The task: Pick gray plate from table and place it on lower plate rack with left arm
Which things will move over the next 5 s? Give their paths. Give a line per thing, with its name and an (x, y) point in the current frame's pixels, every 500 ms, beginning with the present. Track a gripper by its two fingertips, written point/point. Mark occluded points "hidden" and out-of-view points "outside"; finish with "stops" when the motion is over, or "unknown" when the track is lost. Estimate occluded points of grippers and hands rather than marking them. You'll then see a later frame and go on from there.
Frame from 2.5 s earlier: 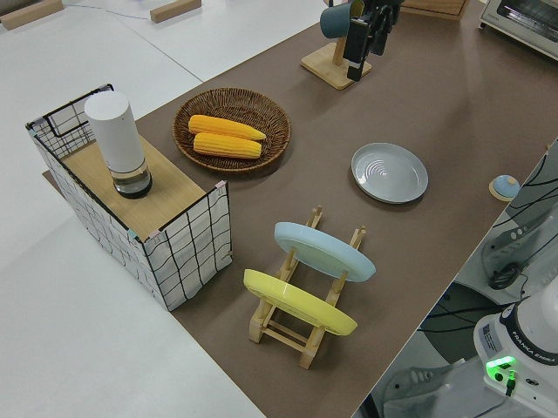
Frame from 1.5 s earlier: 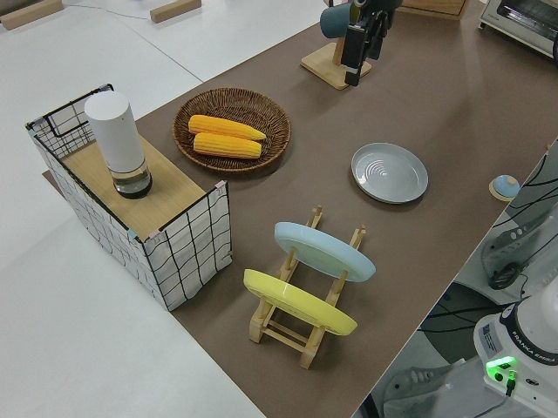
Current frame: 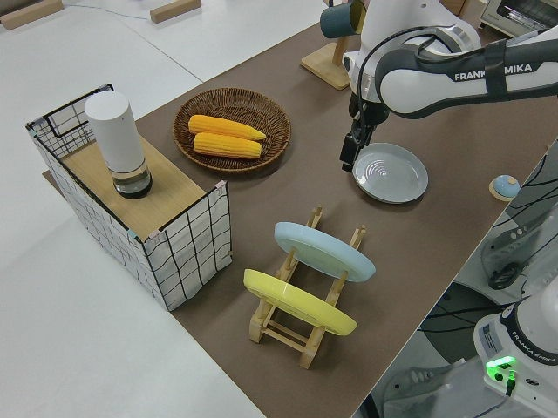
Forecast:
gray plate: (390, 173) (390, 173) (390, 173) (389, 173) (388, 172) (387, 170) (384, 168) (380, 165) (376, 169) (364, 178) (350, 186)
robot gripper: (347, 169)/(364, 145) (359, 184)/(374, 160) (371, 200)/(383, 175) (378, 209)/(388, 186) (377, 206)/(384, 189) (375, 203)/(380, 192) (371, 196)/(374, 189) (364, 187)/(369, 183) (365, 185)/(368, 180) (359, 187)/(361, 182) (352, 190)/(354, 185)

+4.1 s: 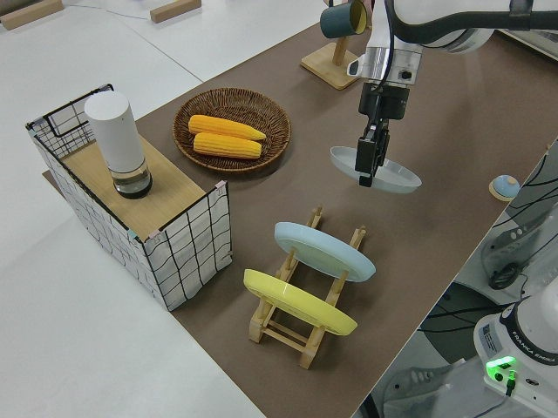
gray plate: (376, 170) (362, 179) (348, 188) (336, 196) (341, 203) (345, 209) (347, 206) (350, 204) (353, 200) (351, 203) (348, 208)
robot gripper: (365, 185)/(368, 179) (358, 187)/(360, 182) (351, 190)/(352, 185) (345, 193)/(346, 189) (350, 201)/(351, 197) (356, 206)/(355, 202) (360, 203)/(359, 200) (366, 198)/(364, 195) (374, 191)/(370, 190) (374, 194)/(366, 195) (372, 200)/(359, 204)

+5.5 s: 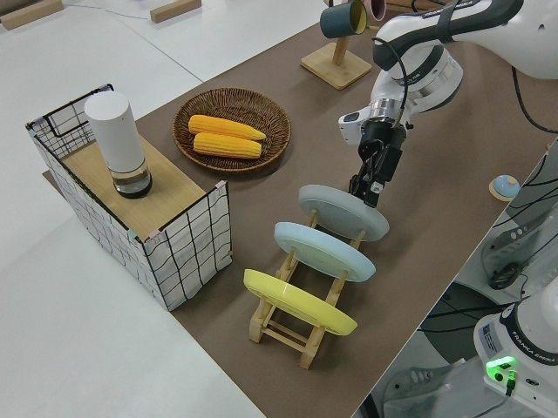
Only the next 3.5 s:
robot gripper: (370, 206)/(351, 212) (377, 175)/(358, 184) (385, 143)/(364, 155) (381, 127)/(368, 131) (374, 113)/(370, 108) (367, 101)/(373, 88) (357, 99)/(376, 79) (349, 98)/(378, 72)

